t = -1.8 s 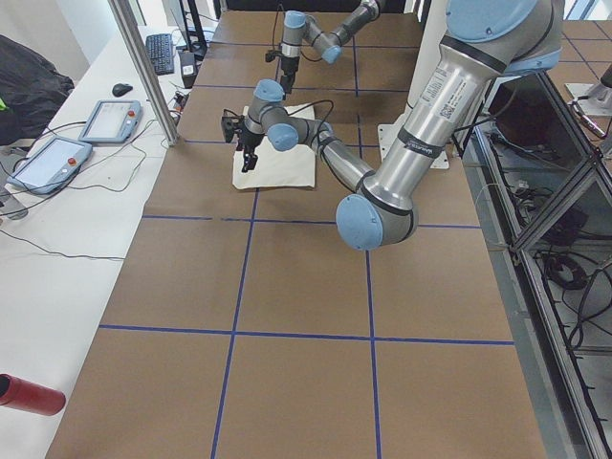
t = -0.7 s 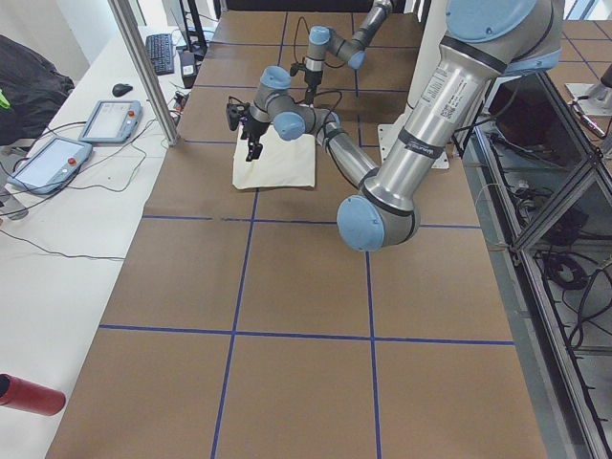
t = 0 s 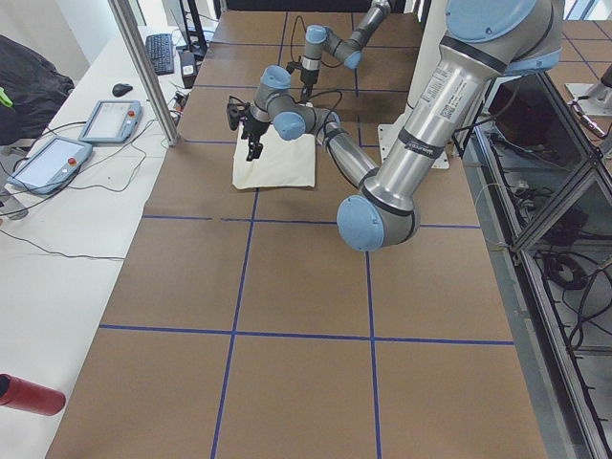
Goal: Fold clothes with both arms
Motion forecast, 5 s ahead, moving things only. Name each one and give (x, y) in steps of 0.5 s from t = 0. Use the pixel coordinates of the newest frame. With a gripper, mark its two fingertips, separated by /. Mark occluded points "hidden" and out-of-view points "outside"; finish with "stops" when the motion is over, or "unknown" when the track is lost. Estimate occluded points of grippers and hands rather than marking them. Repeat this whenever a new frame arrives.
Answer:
cream cloth garment: (275, 147) (276, 146) (286, 140) (302, 132) (318, 124) (323, 121) (323, 121) (323, 121) (323, 121) (319, 124) (315, 127)
robot's left gripper: (249, 161)/(244, 141) (249, 161)/(244, 141) (249, 160)/(245, 140) (252, 160)/(247, 140) (258, 157)/(253, 138) (298, 158)/(290, 140) (338, 162)/(327, 148) (340, 165)/(330, 153) (341, 167)/(332, 157) (338, 163)/(335, 159) (325, 157)/(325, 157)
robot's right gripper: (303, 112)/(305, 107) (305, 110)/(305, 110) (328, 101)/(328, 101) (362, 94)/(362, 94) (375, 92)/(374, 89) (354, 85)/(354, 80) (334, 76)/(335, 73) stops

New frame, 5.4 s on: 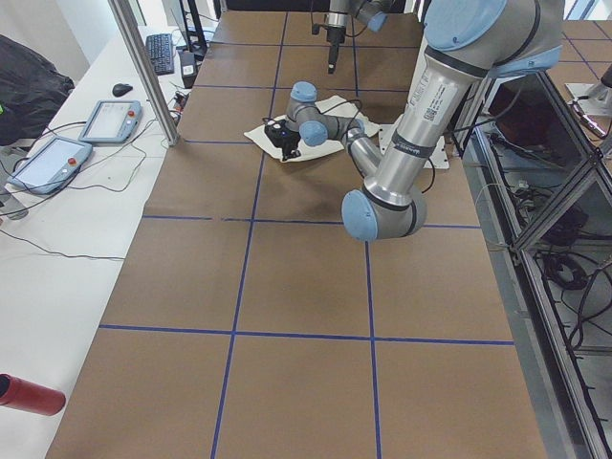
cream cloth garment: (311, 130) (299, 136) (287, 142) (282, 144) stops
robot's left gripper: (282, 160)/(282, 160) (241, 154)/(241, 153) (227, 155)/(227, 154) (227, 163)/(224, 149) (256, 162)/(251, 142) (308, 164)/(298, 145) (337, 165)/(323, 149) (348, 168)/(335, 154) (346, 171)/(336, 159) (345, 170)/(338, 163) (342, 165)/(341, 164)
robot's right gripper: (330, 75)/(332, 72) (328, 76)/(330, 72) (326, 77)/(329, 74) (326, 78)/(328, 74) (323, 81)/(325, 77) stops

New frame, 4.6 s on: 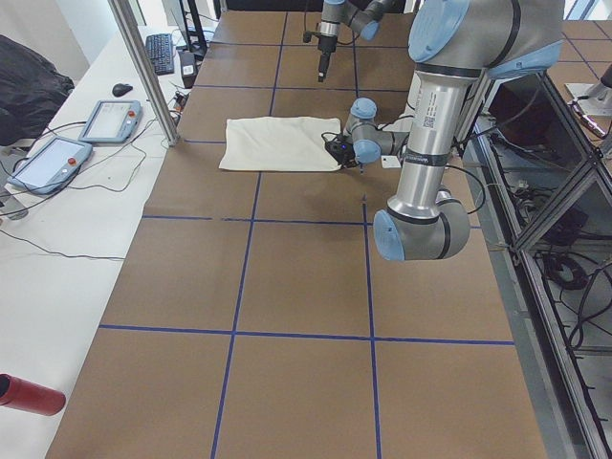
robot's left gripper: (343, 169)/(339, 164) (342, 164)/(342, 163) (342, 162)/(342, 161) (343, 161)/(342, 161) (343, 161)/(342, 161) (343, 160)/(342, 160) (343, 161)/(342, 160) (343, 161)/(342, 161) (342, 161)/(342, 161) (342, 160)/(342, 160) (343, 156)/(343, 155)
robot's right gripper: (320, 83)/(323, 79) (320, 83)/(323, 80) (325, 96)/(332, 90) (332, 117)/(342, 109) (330, 129)/(341, 121) (334, 133)/(345, 125) (334, 134)/(345, 125) (333, 133)/(342, 126) (333, 132)/(338, 128) (334, 130)/(334, 130) (335, 126)/(335, 126)

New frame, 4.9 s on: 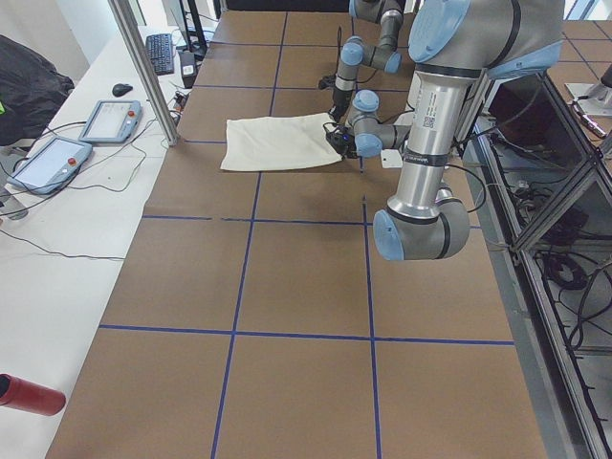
cream cloth garment: (282, 142) (293, 142) (305, 142) (310, 142) (300, 142) (294, 143) (288, 144) (282, 145) (279, 146) stops
robot's left gripper: (343, 157)/(343, 157) (351, 147)/(350, 146) (369, 139)/(369, 138) (366, 137)/(366, 137) (323, 132)/(322, 131) (289, 144)/(289, 144) (272, 148)/(272, 148) (264, 149)/(264, 149) (262, 151)/(262, 151) (255, 157)/(254, 155) (260, 162)/(258, 142)
robot's right gripper: (334, 127)/(335, 127) (344, 119)/(344, 119) (363, 115)/(363, 115) (351, 111)/(351, 111) (322, 109)/(322, 109) (290, 118)/(290, 118) (271, 121)/(272, 121) (267, 118)/(267, 118) (262, 121)/(264, 120) (249, 115)/(263, 110) (245, 103)/(260, 98)

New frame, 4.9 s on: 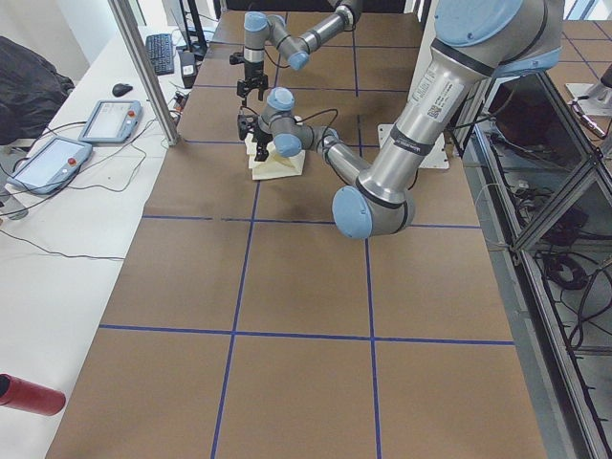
robot's left gripper: (257, 160)/(255, 144) (270, 161)/(266, 140) (275, 162)/(269, 140) (284, 161)/(279, 140) (300, 156)/(296, 135) (317, 152)/(314, 130) (332, 154)/(329, 132) (317, 159)/(315, 136) (279, 196)/(284, 171) (234, 246)/(249, 223) (237, 281)/(257, 257)
robot's right gripper: (245, 106)/(260, 101) (246, 89)/(260, 84) (246, 80)/(259, 76) (247, 78)/(260, 74) (247, 78)/(260, 74) (247, 78)/(260, 74) (247, 76)/(260, 73) (251, 66)/(262, 62) (264, 42)/(269, 34) (281, 19)/(281, 10) (300, 8)/(299, 0)

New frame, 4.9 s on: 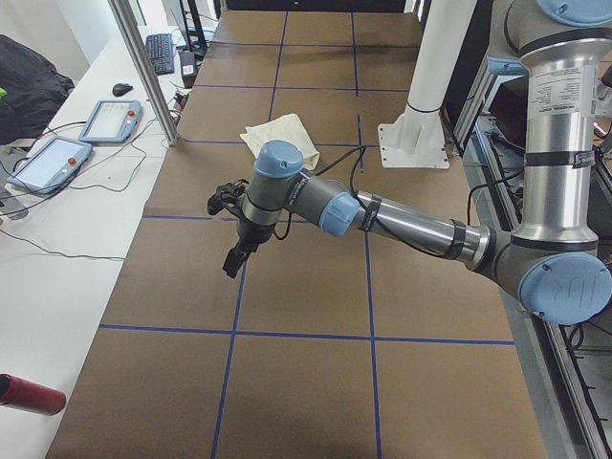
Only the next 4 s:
robot's left gripper: (232, 275)/(251, 252) (251, 299)/(268, 271) (270, 340)/(282, 308) (279, 344)/(288, 311) (281, 335)/(289, 301) stops
robot's right gripper: (297, 10)/(295, 2) (307, 7)/outside (309, 7)/(308, 0) stops

